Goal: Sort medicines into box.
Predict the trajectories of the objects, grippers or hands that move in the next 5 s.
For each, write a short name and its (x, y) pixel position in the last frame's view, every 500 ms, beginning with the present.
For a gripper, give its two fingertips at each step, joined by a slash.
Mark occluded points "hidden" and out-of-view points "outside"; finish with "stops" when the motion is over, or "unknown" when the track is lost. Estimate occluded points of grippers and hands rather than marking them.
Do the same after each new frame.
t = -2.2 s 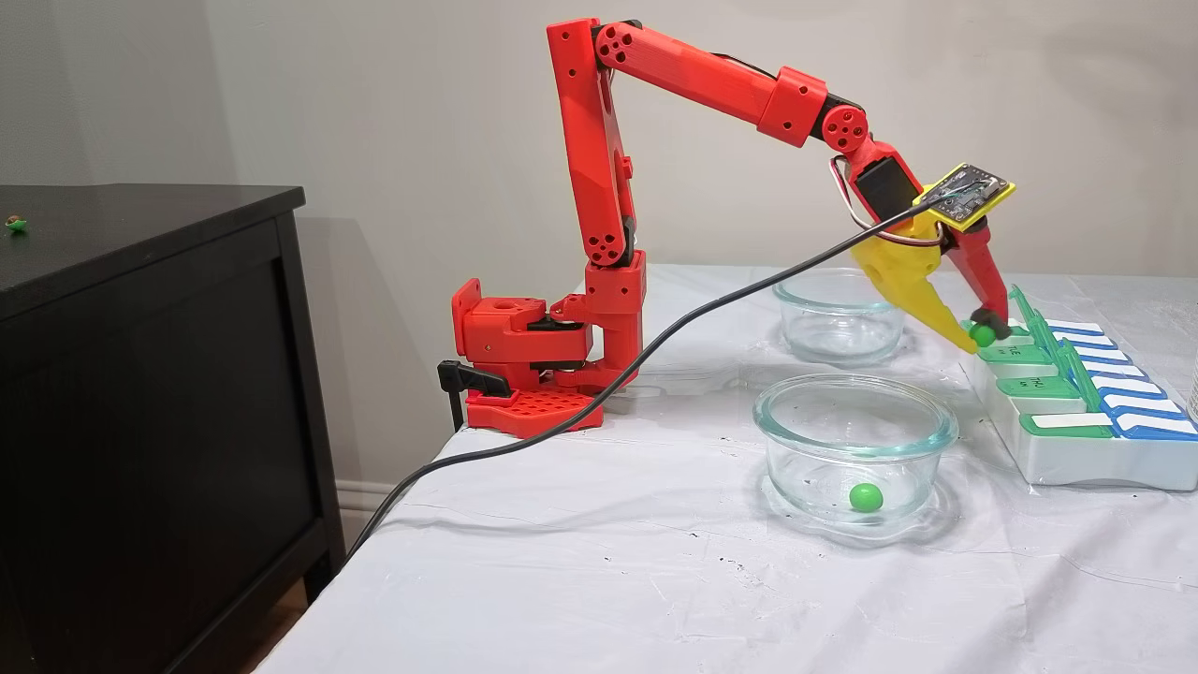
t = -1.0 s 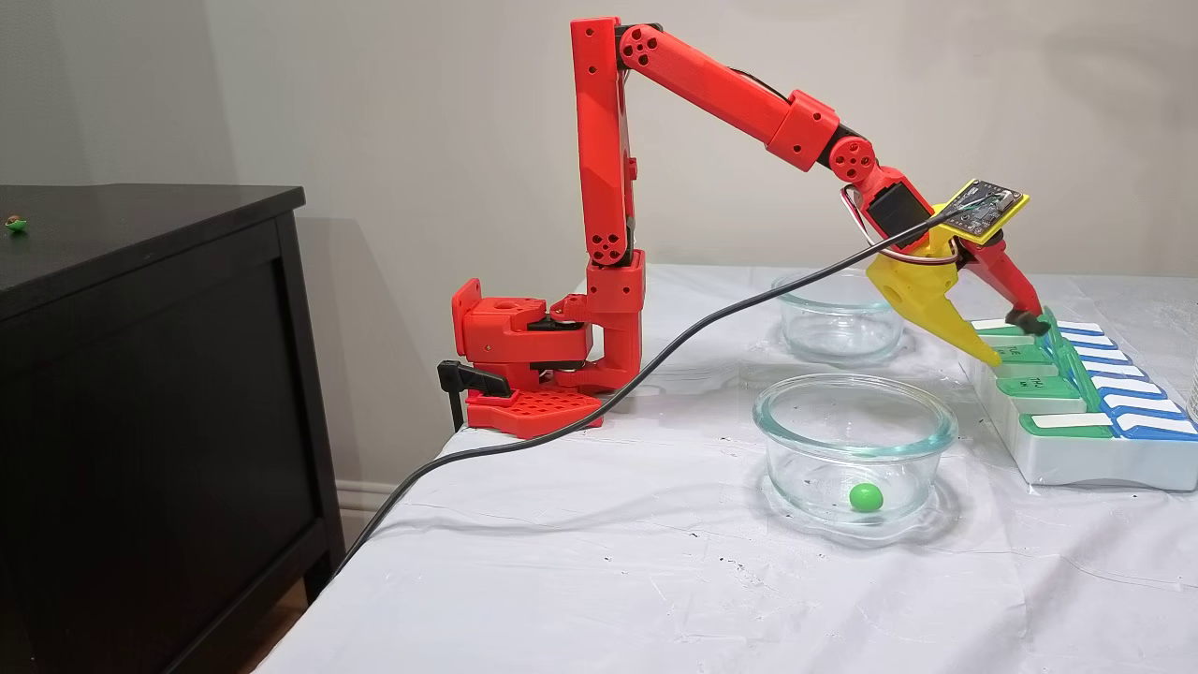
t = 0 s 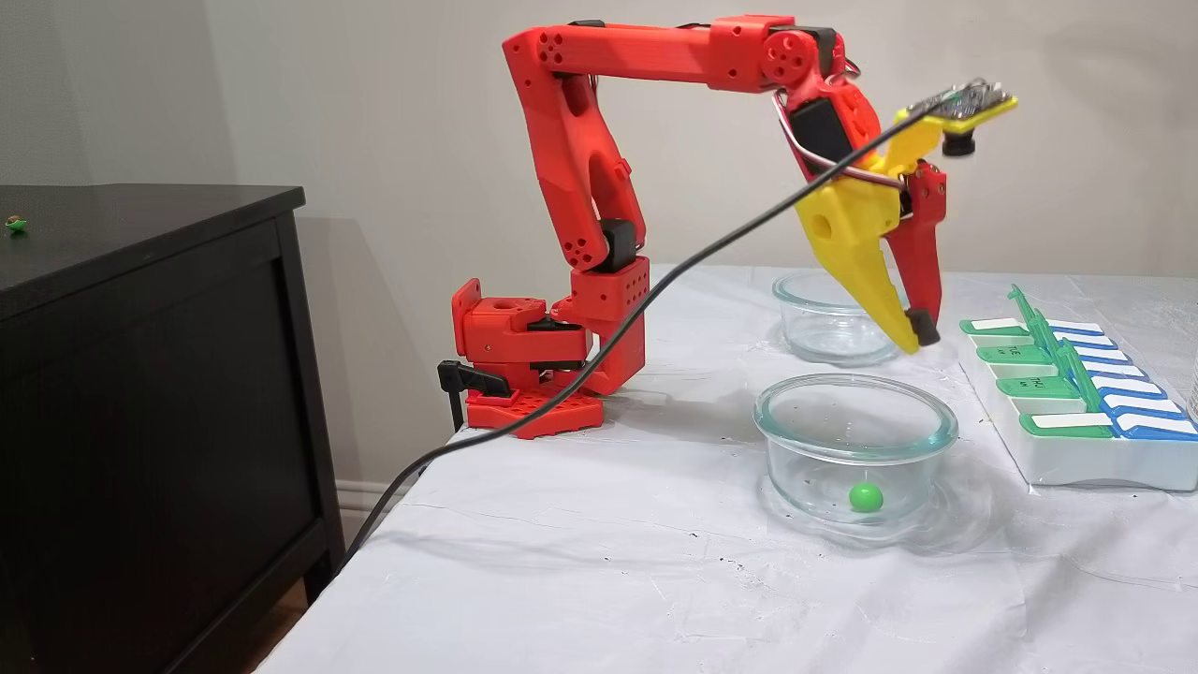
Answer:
green ball: (865, 498) (865, 498) (865, 498) (865, 498) (874, 498) (889, 492) (897, 491) (872, 433) (938, 371) (1017, 356) (1045, 363)
red and yellow gripper: (913, 352)/(930, 343) (878, 403)/(915, 387) (859, 448)/(897, 434) (843, 470)/(875, 453) (851, 495)/(888, 474) (873, 507)/(905, 485) (888, 508)/(909, 488) (862, 451)/(886, 436) (927, 388)/(955, 374) (1006, 373)/(1036, 357) (1035, 383)/(1066, 365)

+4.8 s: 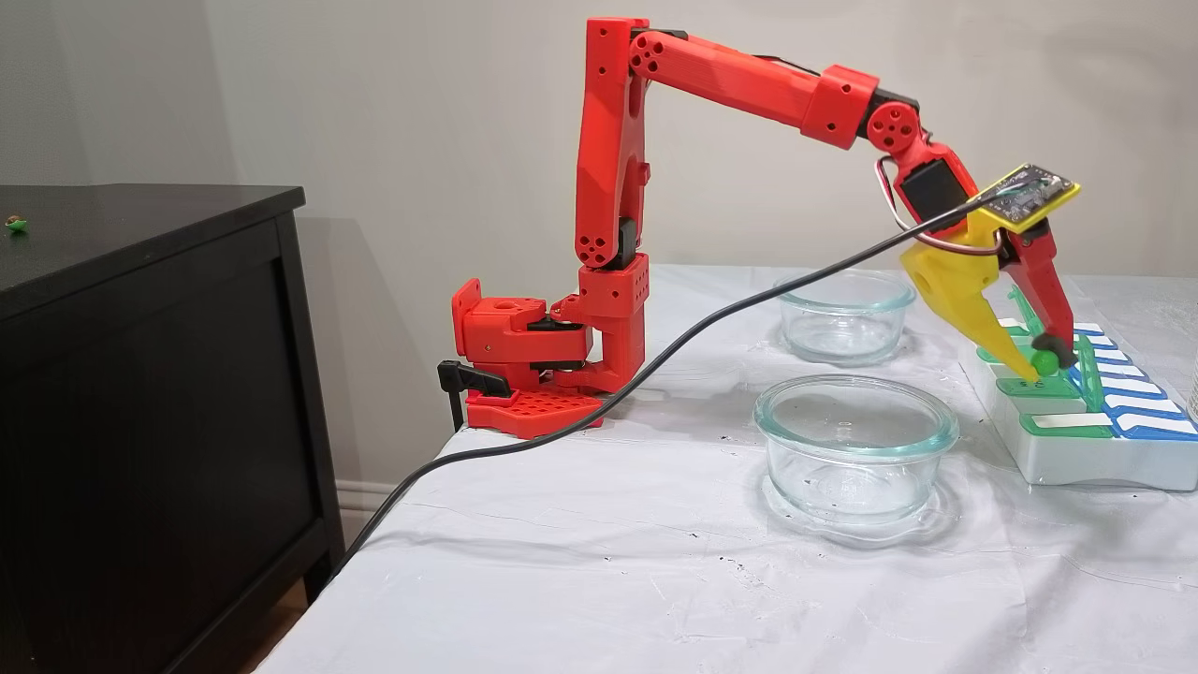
green pill box lid: (1024, 309) (1024, 309) (1024, 309) (1024, 309) (1022, 310) (1019, 314) (1008, 327) (1000, 337) stops
red and yellow gripper: (1033, 380)/(1063, 363) (1039, 386)/(1071, 367) (1044, 393)/(1079, 371) (1048, 324)/(1073, 308) (1045, 262)/(1058, 252) (1033, 284)/(1045, 275) (1015, 315)/(1028, 307) (1004, 334)/(1018, 327) (993, 337)/(1007, 330) (993, 337)/(1005, 328) (1031, 316)/(1044, 307)

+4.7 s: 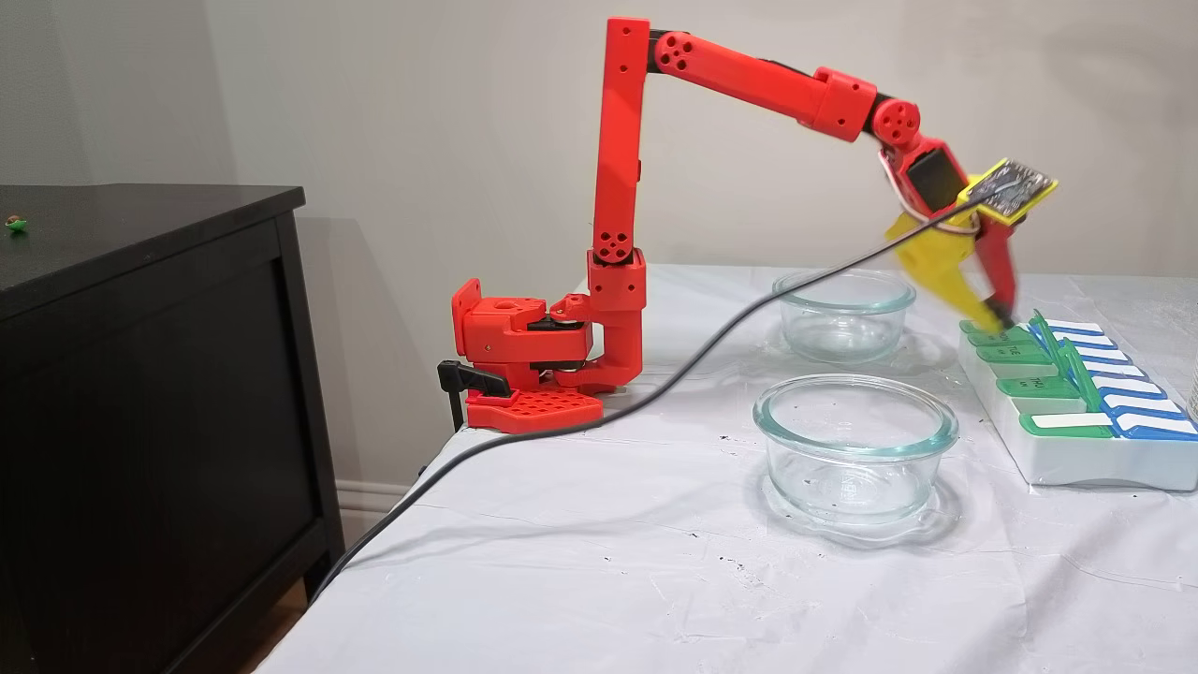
green pill box lid: (1046, 337) (1046, 337) (1043, 341) (1028, 362) stops
red and yellow gripper: (998, 335)/(1009, 326) (1054, 304)/(1067, 295) (1047, 320)/(1062, 311) (1013, 354)/(1026, 346) (1009, 361)/(1022, 354) (1053, 315)/(1067, 306) (1085, 315)/(1100, 304) (1077, 336)/(1092, 325) (1114, 315)/(1131, 303) (1089, 367)/(1104, 358) (1073, 384)/(1088, 371)

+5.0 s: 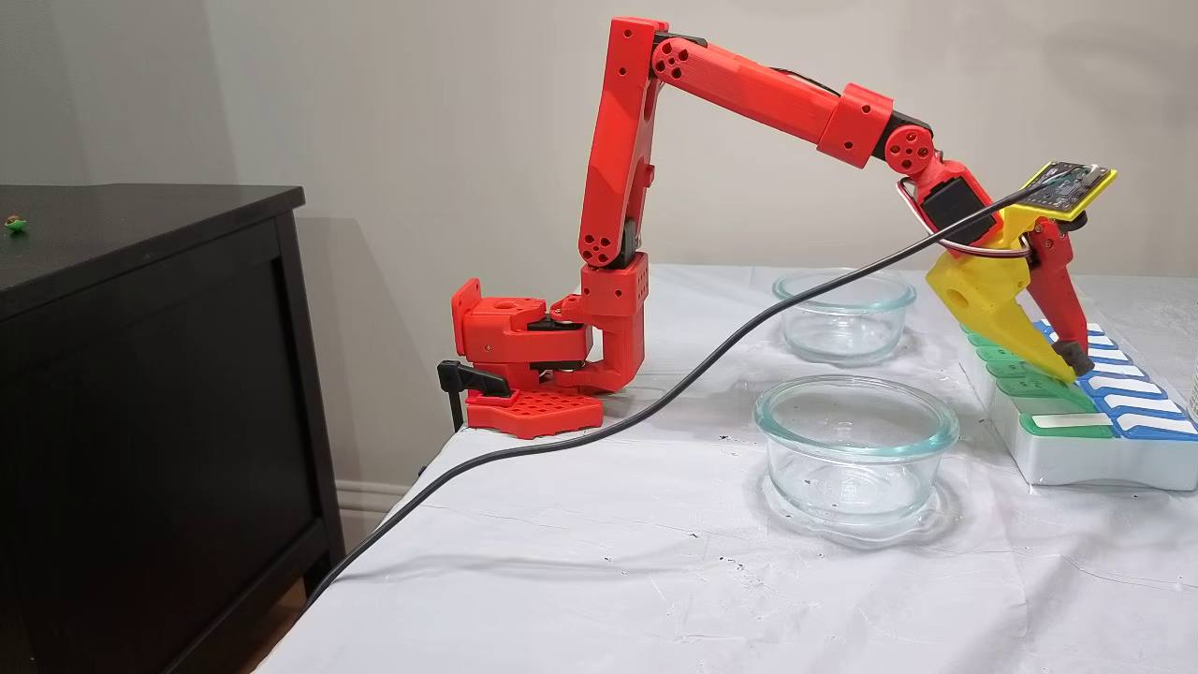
red and yellow gripper: (1073, 384)/(1088, 371) (1053, 390)/(1069, 379) (1038, 400)/(1053, 389) (1019, 373)/(1034, 362) (996, 320)/(1011, 309) (852, 331)/(866, 322) (726, 384)/(741, 376) stops

